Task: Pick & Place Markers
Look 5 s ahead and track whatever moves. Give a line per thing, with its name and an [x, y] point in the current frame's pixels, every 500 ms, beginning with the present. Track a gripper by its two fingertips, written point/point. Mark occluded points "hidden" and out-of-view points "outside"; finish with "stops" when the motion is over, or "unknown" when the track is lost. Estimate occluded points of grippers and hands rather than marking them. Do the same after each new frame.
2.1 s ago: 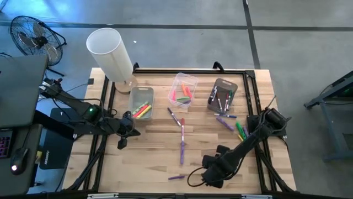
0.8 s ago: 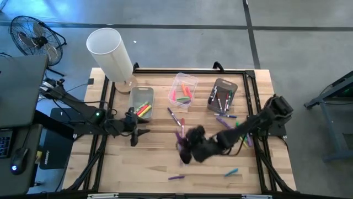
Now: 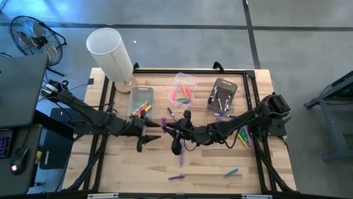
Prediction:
purple marker: [164, 125] [162, 123] [162, 123] [159, 124] [156, 119] [154, 118] [154, 118] [154, 118] [154, 118] [157, 117] [160, 115]
robot's left gripper: [162, 127]/[161, 137] [166, 125]/[166, 134] [167, 128]/[167, 131] [151, 109]/[151, 111] [145, 110]/[145, 110] [155, 126]/[155, 126] [150, 134]/[150, 134] [149, 133]/[152, 134] [146, 129]/[150, 130] [151, 124]/[155, 125] [163, 129]/[166, 132]
robot's right gripper: [163, 127]/[163, 125] [161, 125]/[161, 123] [160, 126]/[161, 123] [167, 124]/[170, 119] [169, 125]/[172, 120] [195, 138]/[195, 138] [206, 131]/[206, 131] [210, 132]/[210, 132] stops

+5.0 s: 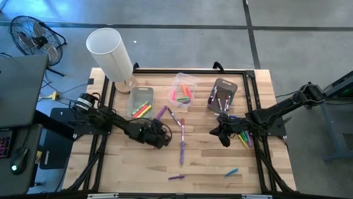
purple marker: [161, 114] [160, 114] [159, 113] [158, 112] [158, 113] [158, 113] [159, 113] [161, 112] [164, 112] [167, 112] [171, 112]
robot's left gripper: [163, 130]/[167, 132] [174, 122]/[177, 125] [168, 111]/[170, 114] [163, 104]/[165, 108] [160, 103]/[161, 107] [159, 106]/[160, 110] [157, 106]/[158, 110] [160, 115]/[161, 119] [165, 122]/[167, 126] [171, 123]/[173, 126] [170, 125]/[171, 129]

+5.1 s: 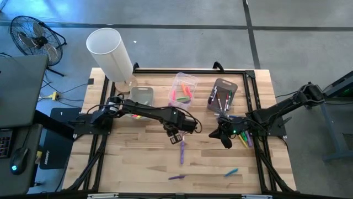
purple marker: [171, 112] [172, 112] hidden hidden hidden hidden hidden hidden hidden [136, 107] [135, 107]
robot's left gripper: [169, 125]/[170, 130] [162, 122]/[164, 126] [166, 119]/[169, 121] [168, 116]/[171, 117] [165, 113]/[169, 115] [165, 117]/[168, 118] [166, 117]/[168, 118] [167, 115]/[169, 116] [160, 110]/[162, 111] [143, 105]/[146, 106] [143, 104]/[149, 107]
robot's right gripper: [208, 137]/[208, 137] [208, 136]/[208, 136] [207, 135]/[207, 135] [208, 135]/[208, 135] [208, 135]/[208, 135] [208, 135]/[208, 135] [208, 135]/[208, 135] [208, 135]/[208, 135] [208, 135]/[208, 135] [207, 134]/[207, 134] [206, 130]/[206, 130]

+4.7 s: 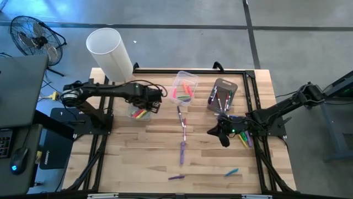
lavender marker: hidden hidden [225, 124] [225, 124] hidden hidden hidden hidden [172, 114] [169, 114] [167, 114]
robot's left gripper: [142, 105]/[147, 106] [152, 107]/[154, 111] [153, 128]/[153, 128] [145, 130]/[145, 130] [146, 131]/[145, 131] [146, 130]/[146, 130] [146, 130]/[146, 130] [153, 121]/[154, 128] [165, 113]/[166, 123] [171, 109]/[172, 118] [172, 113]/[172, 116]
robot's right gripper: [206, 133]/[206, 133] [205, 126]/[205, 126] [193, 131]/[193, 131] [216, 136]/[217, 135] [227, 131]/[231, 127] [228, 127]/[231, 124] [227, 129]/[228, 128] [201, 137]/[202, 135] [175, 118]/[176, 116] [169, 120]/[170, 118] [169, 119]/[171, 116]

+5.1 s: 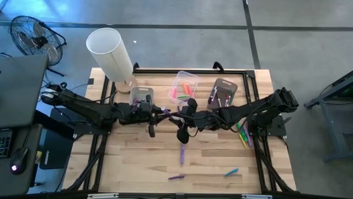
lavender marker: [167, 113] hidden hidden [146, 103] stops
violet marker: [182, 153] [182, 153] [182, 153] [182, 153] [182, 153] [182, 153] [181, 153] [179, 153] [175, 149] [166, 135] [151, 118]
robot's left gripper: [171, 111]/[171, 113] [142, 94]/[144, 96] [137, 102]/[141, 104] [146, 107]/[149, 109] [168, 127]/[171, 129] [179, 147]/[182, 148] [182, 148]/[185, 149] [178, 151]/[181, 152] [174, 152]/[175, 153] [168, 121]/[170, 123] [151, 103]/[152, 104]
robot's right gripper: [169, 120]/[171, 116] [174, 123]/[176, 117] [174, 124]/[177, 118] [188, 136]/[188, 134] [205, 137]/[206, 137] [216, 140]/[216, 140] [217, 142]/[217, 142] [217, 142]/[217, 142] [217, 141]/[217, 141] [211, 133]/[211, 133] [210, 125]/[210, 125]

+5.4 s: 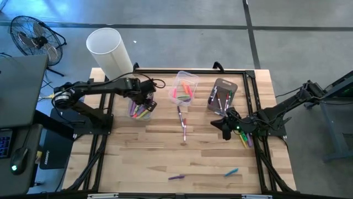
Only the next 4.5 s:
green marker: [242, 132] [242, 132] [242, 132] [242, 132] [242, 132] [242, 132] [242, 132] [242, 133] [235, 132] [201, 119]
yellow pen: [243, 141] [243, 141] [243, 141] [243, 141] [243, 141] [243, 141] [243, 141] [243, 141] [234, 146] [234, 147]
robot's left gripper: [144, 102]/[149, 105] [155, 102]/[163, 108] [161, 118]/[162, 119] [155, 122]/[155, 122] [152, 121]/[152, 121] [152, 121]/[152, 121] [153, 120]/[153, 121] [153, 120]/[153, 121] [153, 119]/[153, 120] [165, 117]/[166, 125]
robot's right gripper: [210, 124]/[210, 124] [210, 126]/[210, 126] [209, 123]/[209, 123] [229, 131]/[229, 131] [237, 128]/[240, 125] [236, 123]/[240, 119] [239, 128]/[242, 124] [235, 129]/[237, 127] [230, 129]/[231, 128] [200, 111]/[201, 109]

